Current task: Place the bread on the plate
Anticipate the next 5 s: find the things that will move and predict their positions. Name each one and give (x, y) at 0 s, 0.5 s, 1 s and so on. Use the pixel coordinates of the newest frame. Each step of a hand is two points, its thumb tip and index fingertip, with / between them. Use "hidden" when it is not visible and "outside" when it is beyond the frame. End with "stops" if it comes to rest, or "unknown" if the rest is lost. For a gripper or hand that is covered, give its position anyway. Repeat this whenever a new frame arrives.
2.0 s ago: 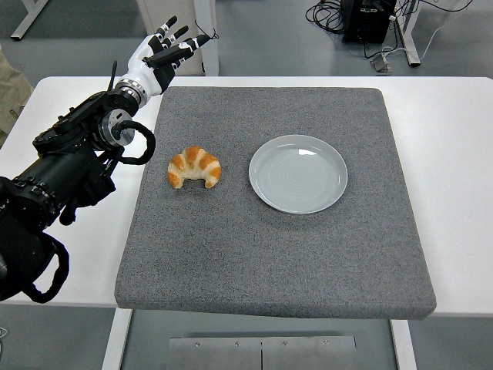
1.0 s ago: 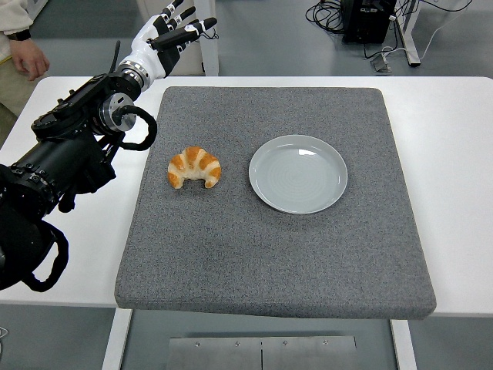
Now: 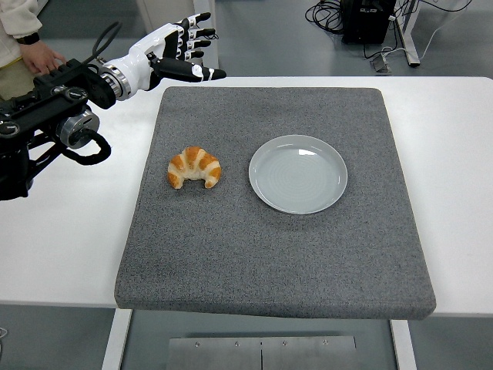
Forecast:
croissant bread: (194, 167) (194, 167) (194, 167) (194, 167) (194, 167) (194, 167) (194, 167) (196, 166) (191, 154) (183, 125) (179, 76)
black and white robot hand: (226, 75)/(210, 15) (202, 134)/(208, 64) (195, 169)/(209, 103) (193, 182)/(210, 119) (205, 184)/(217, 125) (205, 183)/(216, 123) (205, 183)/(213, 122) (208, 180)/(218, 137) (204, 167)/(214, 137) (195, 134)/(205, 110) (193, 87)/(205, 61)
human hand on the left: (38, 72)/(46, 78) (32, 77)/(41, 82) (32, 77)/(40, 83) (32, 78)/(39, 84) (32, 77)/(39, 84) (31, 78)/(39, 84) (31, 79)/(39, 85) (32, 81)/(40, 86) (25, 91)/(33, 95) (13, 108)/(22, 109) outside
human hand on the right: outside outside outside outside outside outside (474, 65)/(463, 64) (487, 38)/(481, 41) (484, 17)/(478, 26) outside outside

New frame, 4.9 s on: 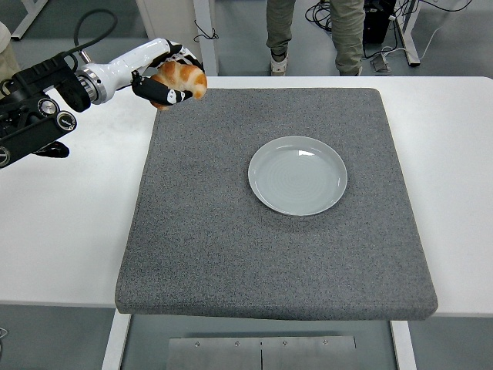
croissant bread: (178, 83) (184, 49) (238, 45) (291, 56) (321, 97) (312, 130) (295, 154) (287, 168) stops
black and white robot hand: (192, 94)/(203, 69) (199, 61)/(212, 33) (252, 60)/(269, 31) (304, 73)/(324, 43) (332, 115)/(354, 89) (322, 145)/(341, 123) (304, 168)/(322, 148) (296, 181)/(314, 161) (295, 185)/(312, 166) (296, 185)/(314, 160) (308, 167)/(328, 120)

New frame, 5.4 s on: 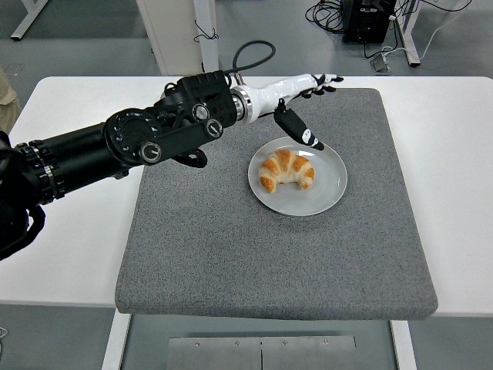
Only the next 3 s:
black and white robot hand: (323, 147)/(343, 79) (290, 34)/(264, 2) (230, 16)/(199, 0) (170, 0)/(135, 0) (170, 16)/(138, 2) (172, 31)/(148, 13) (184, 43)/(162, 25)

